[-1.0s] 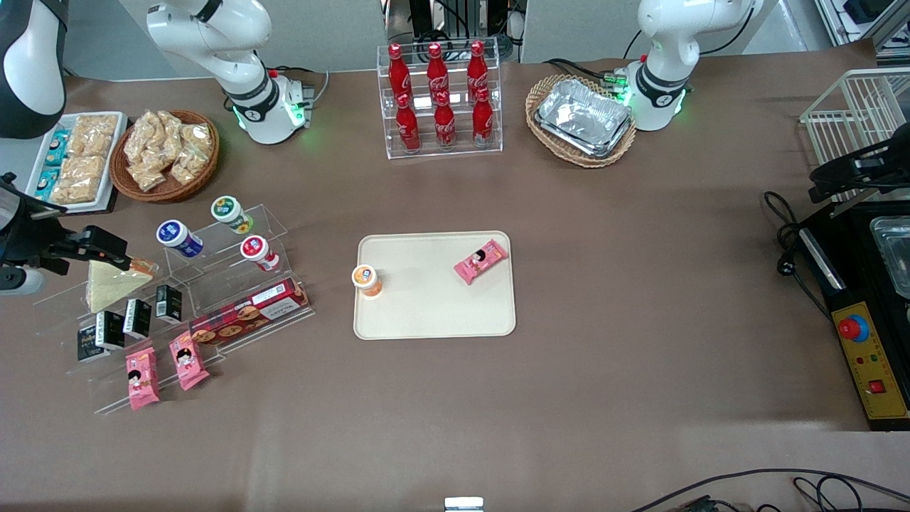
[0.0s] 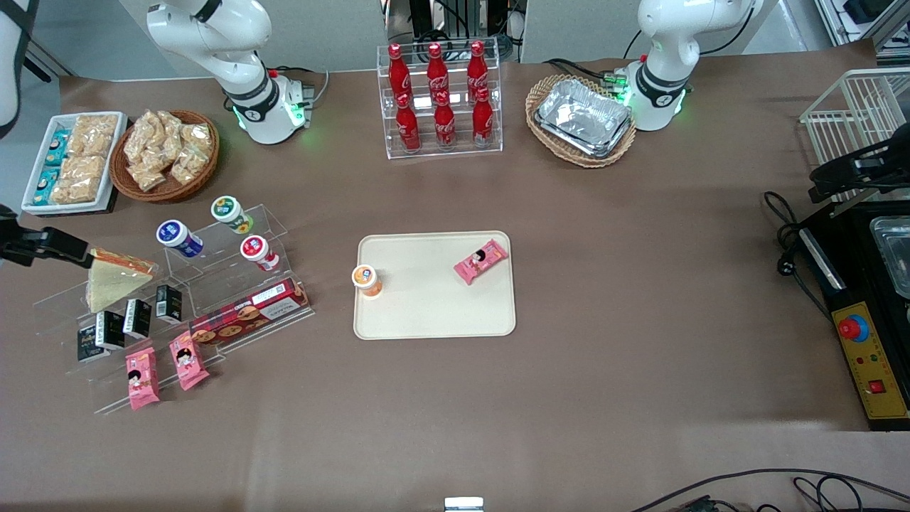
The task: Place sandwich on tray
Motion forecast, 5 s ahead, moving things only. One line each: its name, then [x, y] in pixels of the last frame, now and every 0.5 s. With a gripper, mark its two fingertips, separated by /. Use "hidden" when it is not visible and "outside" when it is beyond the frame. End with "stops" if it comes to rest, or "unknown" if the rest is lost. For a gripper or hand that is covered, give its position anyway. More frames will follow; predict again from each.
wrapped triangular sandwich: [117, 277] [117, 277] [117, 277] [117, 277] [117, 277] [117, 277] [117, 275] [113, 271] [113, 260] [200, 249] [284, 253]
gripper: [38, 261]/[92, 263] [35, 226]/[77, 248] [32, 227]/[66, 253] [67, 243]/[97, 267] [79, 256]/[107, 280] [95, 264]/[121, 286] [107, 271]/[118, 279] [104, 267]/[111, 272] [99, 253]/[107, 258] [193, 244]/[200, 251] [281, 247]/[286, 256]

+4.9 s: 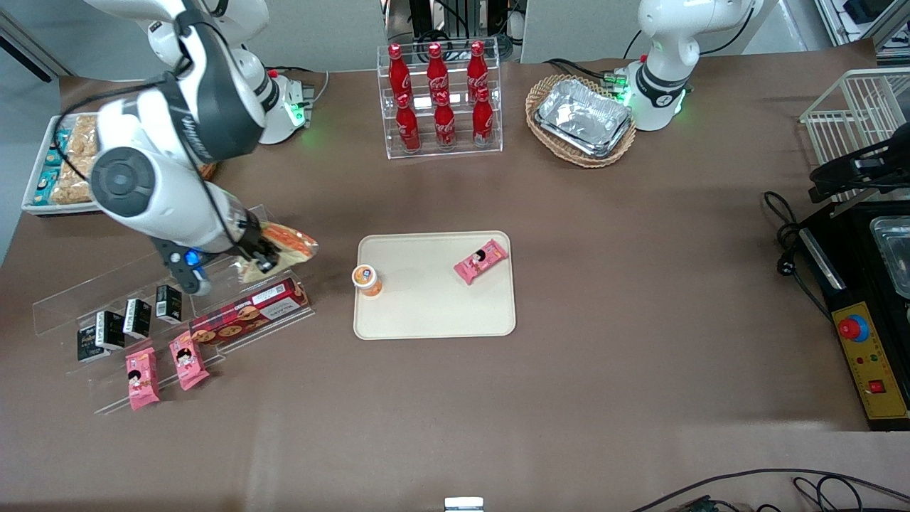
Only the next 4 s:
wrapped triangular sandwich: [276, 252] [336, 263] [384, 276] [412, 290] [426, 295] stops
gripper: [271, 246]/[276, 254] [339, 256]/[343, 264] [387, 271]/[389, 279] [415, 283]/[417, 291] [430, 290]/[431, 297] [430, 282]/[435, 307] [431, 277]/[439, 312] [428, 264]/[439, 300] [404, 236]/[431, 268]

